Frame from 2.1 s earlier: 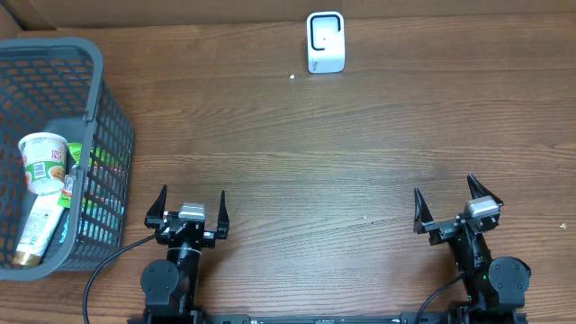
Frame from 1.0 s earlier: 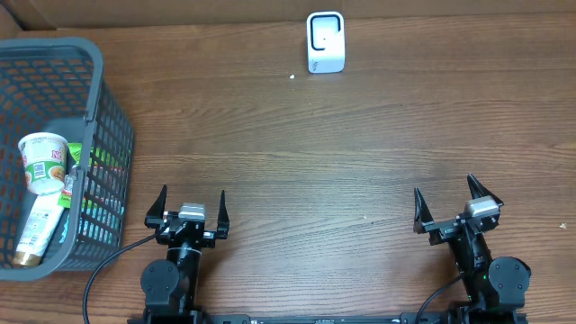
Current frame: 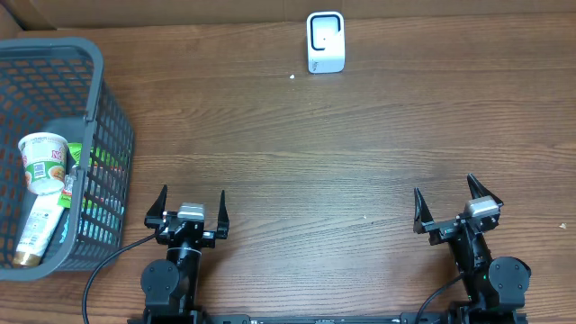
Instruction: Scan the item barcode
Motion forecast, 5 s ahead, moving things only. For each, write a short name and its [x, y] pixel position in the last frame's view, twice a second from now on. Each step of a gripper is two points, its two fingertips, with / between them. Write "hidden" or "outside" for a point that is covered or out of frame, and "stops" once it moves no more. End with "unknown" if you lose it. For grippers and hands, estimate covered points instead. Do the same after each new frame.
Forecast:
green snack bag: [81, 176] hidden hidden hidden [81, 176] [81, 176] [81, 176] [81, 176] [81, 176] [80, 172] [78, 162]
robot's left gripper: [169, 187]/[218, 192] [162, 186]/[213, 187] [142, 137]/[201, 139] [156, 115]/[211, 116] [60, 118]/[114, 88] [8, 178]/[47, 130] [30, 179]/[64, 136] [61, 190]/[90, 153] [84, 195]/[107, 164] [100, 182]/[100, 182] [71, 160]/[71, 160]

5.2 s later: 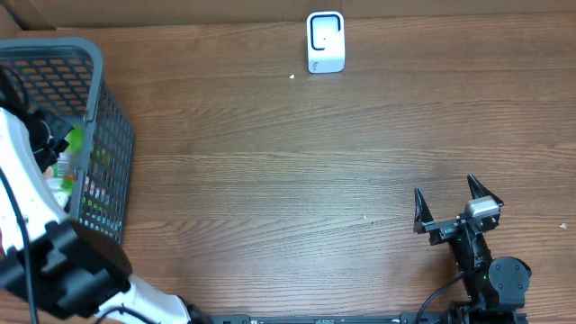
green snack bag: [77, 158] [82, 175] [83, 178] [85, 178] [85, 174] [73, 145] [100, 99] [234, 116] [276, 157] stops
instant noodle cup: [50, 163] [50, 163] [49, 160] [52, 155] [57, 150] stops
robot's left gripper: [60, 152]/[60, 152] [15, 164]/[47, 125] [69, 200]/[95, 160] [95, 210]/[114, 172] [107, 189]/[108, 188] [48, 144]/[48, 144] [103, 109]/[103, 109] [232, 121]/[233, 121] [264, 155]/[278, 152] [238, 120]/[272, 112] [44, 123]/[91, 91]

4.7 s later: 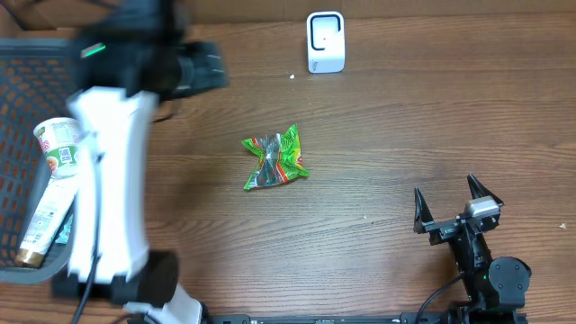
robot's left gripper: [174, 90]/[217, 74] outside/[38, 112] [17, 153]/[56, 127] [33, 158]/[72, 135] [35, 154]/[70, 136] [46, 150]/[81, 126] outside/[49, 80] [9, 200]/[57, 153] outside/[15, 122] [25, 172]/[61, 141] [37, 160]/[78, 139]

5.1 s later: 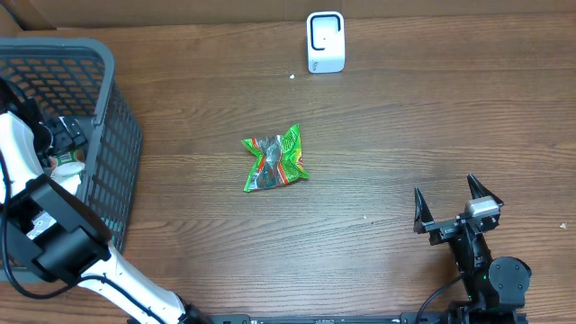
instant noodle cup: [60, 147] [58, 144] [56, 141] [28, 93] [39, 59] [172, 86] [228, 140] [230, 162] stops
robot's left gripper: [41, 163]/[81, 141] [53, 158]/[80, 144] [49, 156]/[73, 141] [14, 108]/[41, 87] [29, 78]/[68, 58] [174, 93]/[209, 87] [218, 159]/[245, 153] [213, 175]/[250, 167] [199, 125]/[242, 119] [87, 92]/[143, 72] [10, 211]/[44, 165]

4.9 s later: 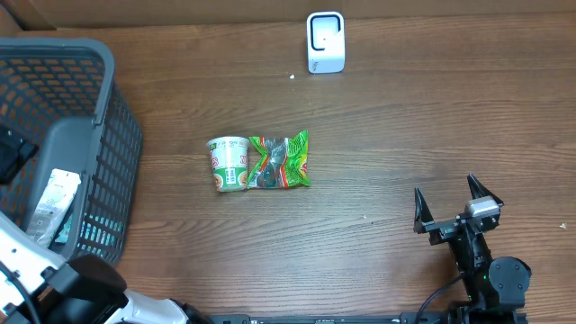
small teal packet: [72, 229] [72, 229] [69, 222] [51, 188] [128, 86] [315, 131] [333, 176] stops
robot's left gripper: [1, 205]/[37, 158] [74, 238]/[100, 198] [96, 244]/[110, 222] [73, 205]/[74, 204] [149, 86]/[151, 86] [315, 149]/[316, 149] [308, 158]/[347, 162] [192, 66]/[237, 54] [11, 179]/[46, 138] [15, 199]/[54, 169] [17, 204]/[64, 187]

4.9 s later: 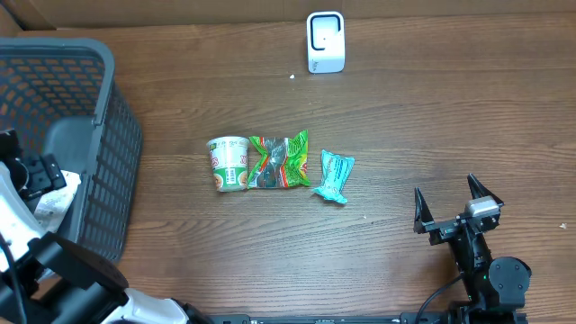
white tube with gold cap: [49, 218] [49, 218] [49, 218] [51, 215] [61, 202] [79, 140] [41, 120] [129, 108] [262, 112] [357, 147] [381, 162]
robot's left gripper: [12, 202]/[59, 184] [43, 214]/[84, 201] [37, 210]/[79, 198] [52, 201]/[55, 200] [70, 189]/[72, 188] [77, 128]/[77, 128] [33, 102]/[33, 102] [93, 88]/[93, 88] [274, 88]/[275, 88] [374, 133]/[375, 133] [382, 146]/[382, 146]

